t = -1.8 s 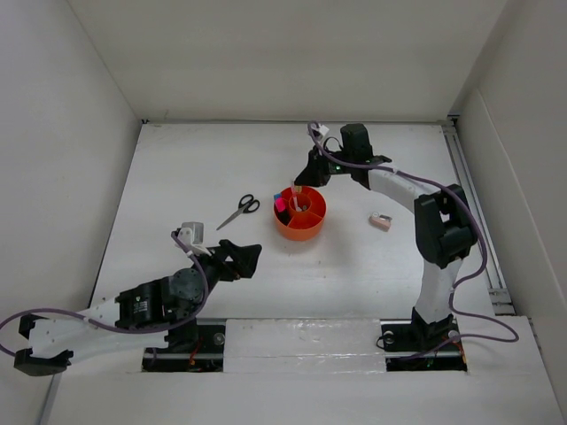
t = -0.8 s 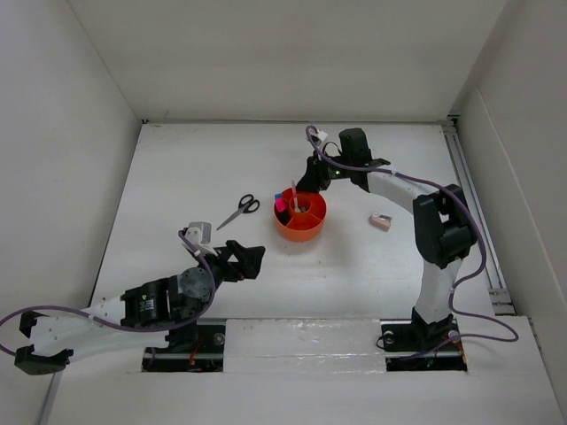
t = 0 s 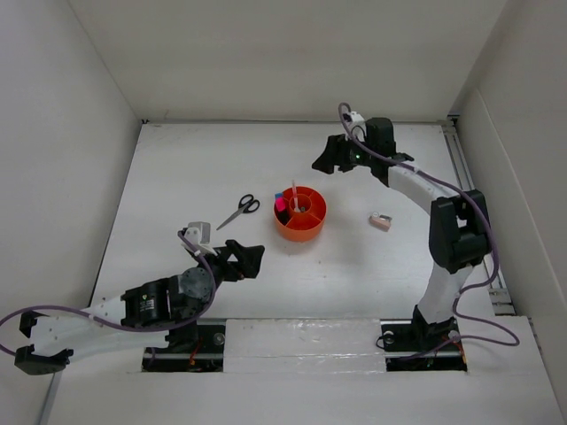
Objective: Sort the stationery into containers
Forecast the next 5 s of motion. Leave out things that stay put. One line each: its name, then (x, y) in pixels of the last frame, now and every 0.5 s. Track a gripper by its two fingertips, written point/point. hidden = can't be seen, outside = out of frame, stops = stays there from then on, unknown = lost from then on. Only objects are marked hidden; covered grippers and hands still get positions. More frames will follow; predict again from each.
pink mini stapler: (380, 221) (380, 221) (380, 221) (380, 221) (380, 221) (372, 219) stops
robot's right gripper: (313, 166)/(328, 161) (370, 160)/(396, 169) (398, 186)/(425, 200) (372, 213)/(399, 221) (366, 219)/(393, 224) (353, 221)/(380, 224) (354, 218)/(381, 220) (360, 209)/(383, 209) (373, 206)/(389, 207) stops

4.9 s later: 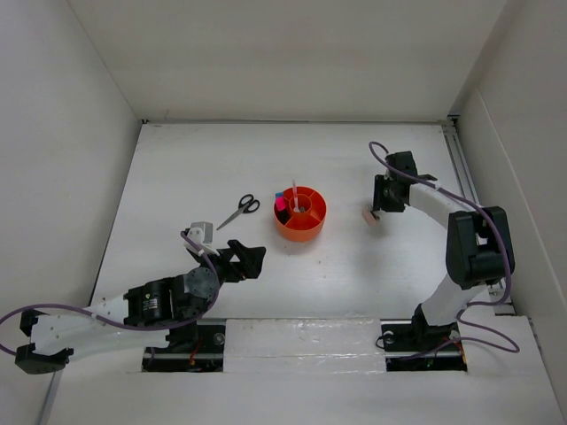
pink mini stapler: (370, 216) (369, 215) (367, 211) (368, 210) (368, 210) (343, 191) (330, 191) (319, 194) (315, 197) (315, 202) hidden
robot's right gripper: (374, 209)/(386, 210) (372, 213)/(384, 213) (373, 210)/(377, 210) (374, 210)/(374, 210) (375, 211)/(376, 211) (349, 192)/(350, 192) (337, 188)/(338, 187) (329, 186)/(330, 186) (324, 189)/(325, 189) (326, 195)/(326, 195) (326, 200)/(326, 200)

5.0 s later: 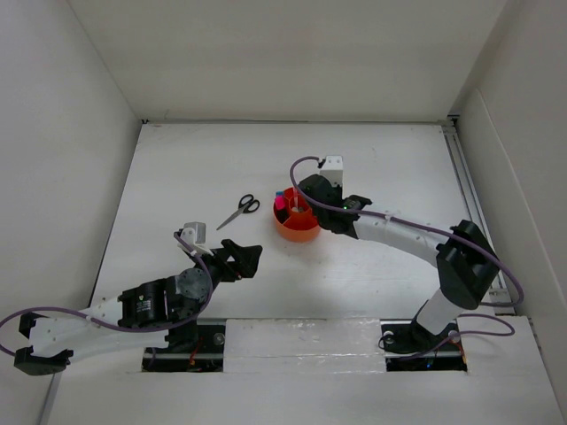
robot's right gripper: (326, 200)/(326, 200) (326, 201)/(326, 201) (324, 201)/(327, 201) (325, 202)/(326, 202) (324, 205)/(326, 205) (322, 207)/(332, 207) (318, 208)/(340, 209) (315, 210)/(340, 211) (316, 211)/(345, 212) (316, 208)/(346, 211) (323, 196)/(354, 200)

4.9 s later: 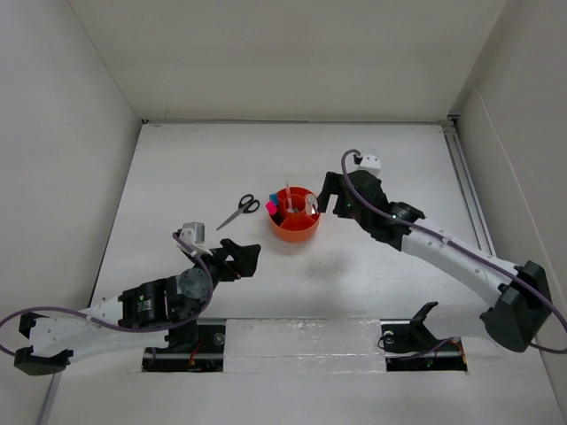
black-handled scissors: (240, 210) (240, 210) (240, 210) (240, 210) (240, 210) (240, 210) (238, 209) (237, 208) (227, 192) (217, 176) (231, 189)
robot's left gripper: (230, 247)/(258, 245) (219, 244)/(252, 231) (185, 196)/(208, 174) (212, 178)/(238, 170) (223, 202)/(244, 199) (220, 202)/(242, 199) (225, 200)/(239, 199) (231, 199)/(232, 198) (221, 199)/(222, 199) (204, 161)/(205, 161) (220, 173)/(222, 173)
robot's right gripper: (320, 197)/(350, 201) (336, 200)/(367, 202) (338, 211)/(368, 208) (334, 222)/(361, 213) (330, 225)/(356, 214) (330, 227)/(355, 215) (332, 228)/(357, 215) (335, 227)/(359, 215) (331, 227)/(354, 213) (284, 228)/(301, 208) (233, 196)/(250, 180)

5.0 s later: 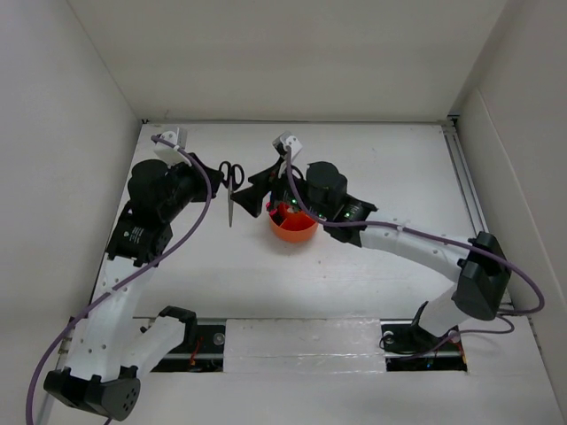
black-handled scissors: (231, 189) (234, 190) (246, 189) (287, 189) (304, 193) (308, 192) (308, 201) (307, 202) (307, 204) (308, 209) (309, 214)
robot's left gripper: (221, 173)/(222, 173) (225, 174)/(226, 174) (224, 173)/(230, 173) (202, 176)/(234, 171) (204, 176)/(235, 173) (210, 179)/(241, 177) (213, 179)/(243, 178) stops
robot's right gripper: (231, 195)/(248, 179) (229, 187)/(235, 180) (230, 180)/(233, 178) (275, 186)/(276, 183) (295, 192)/(296, 189) (302, 189)/(302, 187) (301, 197)/(302, 194) (300, 198)/(301, 196) (301, 202)/(301, 199) (301, 211)/(302, 206) (301, 215)/(305, 200)

